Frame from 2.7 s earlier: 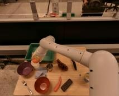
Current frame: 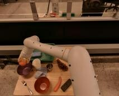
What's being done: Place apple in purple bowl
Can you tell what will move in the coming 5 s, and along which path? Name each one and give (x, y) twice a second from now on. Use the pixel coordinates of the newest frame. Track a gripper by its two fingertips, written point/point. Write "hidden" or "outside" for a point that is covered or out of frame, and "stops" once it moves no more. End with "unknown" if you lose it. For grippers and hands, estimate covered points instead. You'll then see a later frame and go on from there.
red-orange apple: (23, 62) (23, 64) (22, 65) (24, 68) (26, 68) (27, 68) stops
robot's right gripper: (24, 62)/(21, 62) (25, 64)/(20, 64) (28, 65)/(15, 65) (28, 65)/(13, 67) stops

